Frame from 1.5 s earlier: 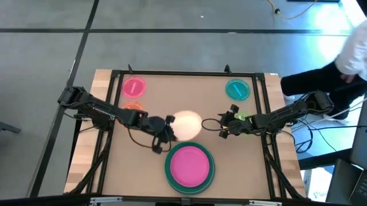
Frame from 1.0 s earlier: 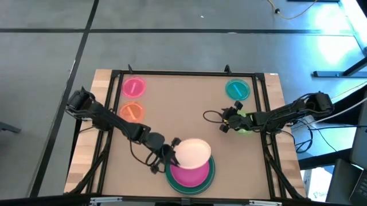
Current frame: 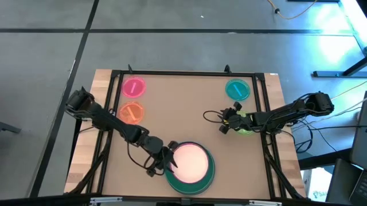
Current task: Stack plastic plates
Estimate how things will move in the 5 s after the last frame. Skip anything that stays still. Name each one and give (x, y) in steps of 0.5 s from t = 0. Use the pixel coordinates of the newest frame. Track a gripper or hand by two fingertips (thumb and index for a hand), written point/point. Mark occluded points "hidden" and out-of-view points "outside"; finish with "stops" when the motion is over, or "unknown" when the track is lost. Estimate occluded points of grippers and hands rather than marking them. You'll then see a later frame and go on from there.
translucent teal plate: (237, 90) (237, 90) (237, 90) (238, 89) (239, 88) (238, 88) (232, 89) (220, 94) (203, 117) (194, 149) (192, 153)
robot's left gripper: (177, 167)/(174, 171) (173, 144)/(171, 148) (169, 130)/(169, 135) (169, 130)/(169, 135) (169, 130)/(169, 135) (169, 130)/(169, 135) (169, 130)/(168, 135) (169, 130)/(168, 135) (169, 131)/(168, 135) (168, 131)/(168, 136) (168, 135)/(168, 139)
robot's right gripper: (218, 115)/(221, 111) (219, 113)/(221, 109) (227, 97)/(230, 94) (229, 96)/(232, 94) (228, 95)/(231, 92) (227, 96)/(230, 93) (229, 96)/(230, 95) (220, 100)/(220, 100) (203, 123)/(203, 122) (204, 157)/(204, 157) (204, 165)/(204, 165)

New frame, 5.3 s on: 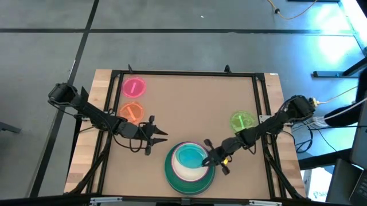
translucent lime green plate: (243, 123) (243, 123) (243, 123) (243, 122) (242, 119) (238, 115) (220, 118) (203, 128) (194, 145) (192, 152) (191, 160)
passerby's hand: outside outside outside outside outside (214, 51)/(217, 54) (187, 32)/(186, 37) (169, 60)/(171, 62) outside outside outside
robot's right gripper: (202, 166)/(202, 165) (205, 167)/(202, 161) (216, 146)/(216, 140) (230, 132)/(232, 127) (231, 129)/(234, 125) (231, 128)/(231, 127) (218, 131)/(218, 131) (207, 138)/(207, 138) (207, 157)/(207, 157) (203, 164)/(203, 164) (204, 167)/(201, 162)

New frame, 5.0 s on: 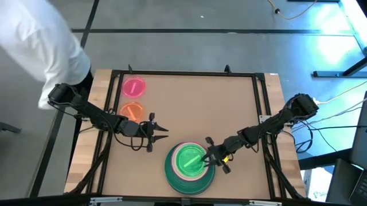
translucent orange plate: (132, 113) (132, 113) (132, 113) (132, 113) (131, 112) (135, 111) (169, 131) (184, 150) (187, 152) (190, 155) (191, 158)
robot's left gripper: (169, 131)/(168, 136) (162, 128)/(163, 132) (142, 121)/(145, 124) (137, 120)/(139, 122) (137, 120)/(139, 122) (141, 123)/(141, 123) (163, 140)/(163, 140) (171, 158)/(171, 158) (178, 163)/(178, 164) (181, 164)/(181, 164) (182, 162)/(180, 166)
robot's right gripper: (204, 167)/(201, 162) (205, 135)/(206, 129) (205, 129)/(207, 123) stops

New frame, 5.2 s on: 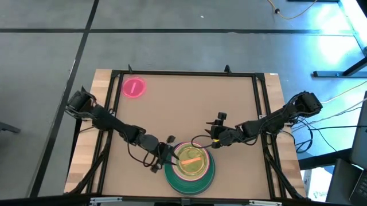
translucent pink plate: (134, 87) (134, 87) (134, 87) (134, 87) (134, 85) (134, 84) (142, 88) (160, 102) (178, 128) (187, 148) (190, 154)
robot's left gripper: (179, 160)/(177, 165) (166, 124)/(166, 128) (151, 98)/(153, 102) (141, 95)/(144, 98) (139, 93)/(141, 96) (141, 95)/(141, 96) (146, 99)/(146, 99) (160, 107)/(160, 107) (174, 136)/(174, 136) (174, 158)/(174, 158) (178, 161)/(178, 161)

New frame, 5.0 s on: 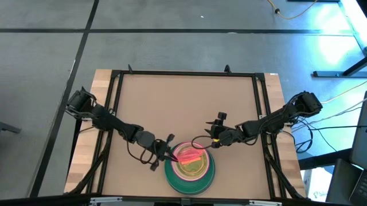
robot's left gripper: (178, 161)/(178, 161) (179, 158)/(177, 162) (174, 139)/(174, 143) (167, 114)/(167, 118) (157, 110)/(157, 112) (152, 108)/(153, 109) (150, 108)/(150, 109) (144, 108)/(144, 108) (146, 111)/(146, 111) stops
robot's right gripper: (205, 129)/(207, 123) (205, 129)/(207, 123) (205, 129)/(207, 123) (204, 122)/(205, 117) (214, 116)/(214, 114) (225, 113)/(225, 111) (227, 113)/(227, 112) (227, 114)/(227, 113) (227, 114)/(227, 113) (226, 117)/(226, 115) (226, 118)/(226, 116)

